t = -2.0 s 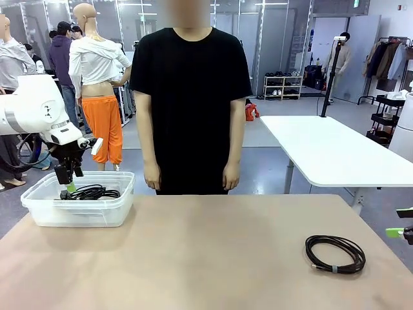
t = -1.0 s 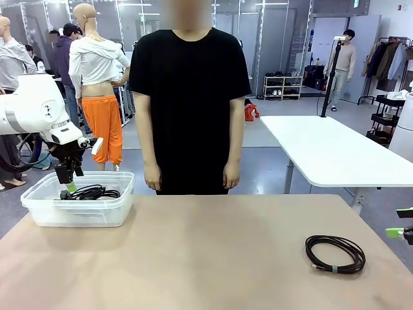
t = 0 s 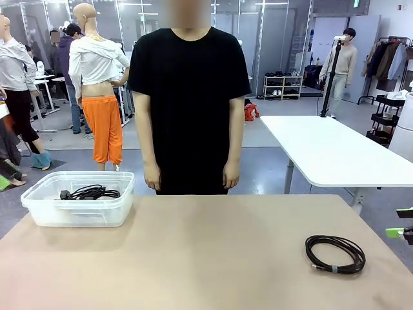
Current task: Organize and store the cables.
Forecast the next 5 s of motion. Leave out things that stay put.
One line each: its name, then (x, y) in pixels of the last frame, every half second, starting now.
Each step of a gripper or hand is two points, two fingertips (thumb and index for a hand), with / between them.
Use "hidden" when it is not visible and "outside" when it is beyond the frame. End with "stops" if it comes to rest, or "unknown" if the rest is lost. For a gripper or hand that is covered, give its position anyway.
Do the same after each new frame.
coiled black cable with gray strap: (336, 254) (336, 254) (336, 254) (336, 254) (336, 254) (336, 254) (336, 254) (336, 254) (336, 251) (336, 247) (331, 239)
robot's left gripper: (8, 186)/(18, 172) outside outside stops
robot's right gripper: (397, 215)/(387, 232) (397, 215)/(387, 232) (397, 215)/(387, 232) (398, 215)/(387, 231) (383, 207)/(370, 224) (336, 222)/(334, 242) (331, 247)/(333, 267) (331, 259)/(333, 280) (331, 272)/(331, 274) (331, 266)/(331, 268) (330, 251)/(330, 255)

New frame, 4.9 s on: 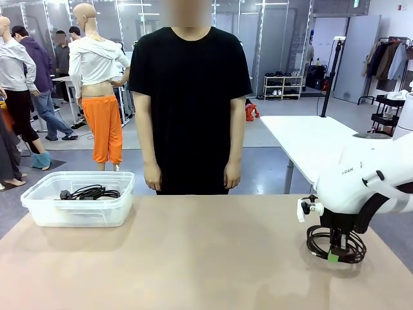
coiled black cable with gray strap: (336, 245) (308, 214) (241, 212) (222, 227) (214, 240) stops
hand on the left: (161, 186)/(159, 191) (160, 186)/(159, 191) (159, 186)/(157, 191) (155, 185)/(153, 190) (151, 184)/(149, 188) (154, 184)/(153, 188) (159, 185)/(158, 189) stops
hand on the right: (225, 185)/(226, 189) (224, 185)/(226, 189) (223, 185)/(225, 189) (219, 184)/(221, 188) (216, 183)/(218, 187) (219, 183)/(221, 187) (223, 184)/(225, 188) stops
robot's left gripper: outside outside outside outside outside outside (4, 210)/(13, 191) (54, 208)/(63, 188) (122, 225)/(126, 201) (166, 244)/(168, 216) (188, 246)/(190, 219)
robot's right gripper: (332, 257)/(332, 259) (307, 227)/(307, 230) (241, 224)/(242, 227) (216, 241)/(216, 244) (211, 246)/(212, 253) (211, 236)/(212, 256) (229, 219)/(229, 240) (290, 208)/(289, 230) (363, 210)/(367, 233) (402, 225)/outside outside

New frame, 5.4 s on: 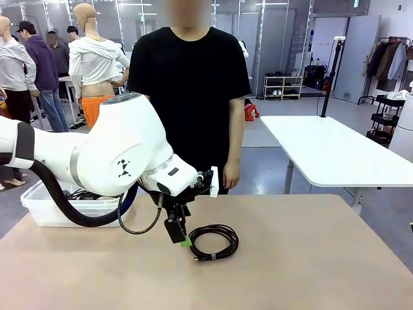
coiled black cable with gray strap: (214, 243) (214, 243) (214, 243) (214, 243) (214, 243) (214, 243) (217, 239) (215, 213) (211, 197) (209, 195) (181, 179)
robot's left gripper: (188, 244)/(189, 217) (189, 246)/(190, 219) (207, 254)/(203, 228) (215, 261)/(211, 237) (215, 266)/(214, 247) (213, 265)/(212, 253) (216, 261)/(216, 257) (216, 227)/(217, 224) (205, 217)/(206, 214) (204, 216)/(205, 213) (180, 196)/(181, 193)

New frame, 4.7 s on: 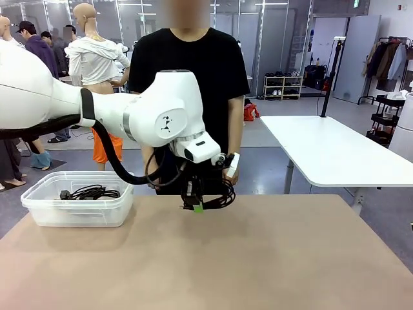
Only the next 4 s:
coiled black cable with gray strap: (208, 193) (163, 170) (114, 167) (87, 178) (88, 189) (92, 192) stops
robot's left gripper: (201, 212)/(202, 209) (159, 187)/(160, 184) (98, 178)/(101, 175) (77, 191)/(79, 189) (79, 197)/(83, 191) (78, 192)/(87, 178) stops

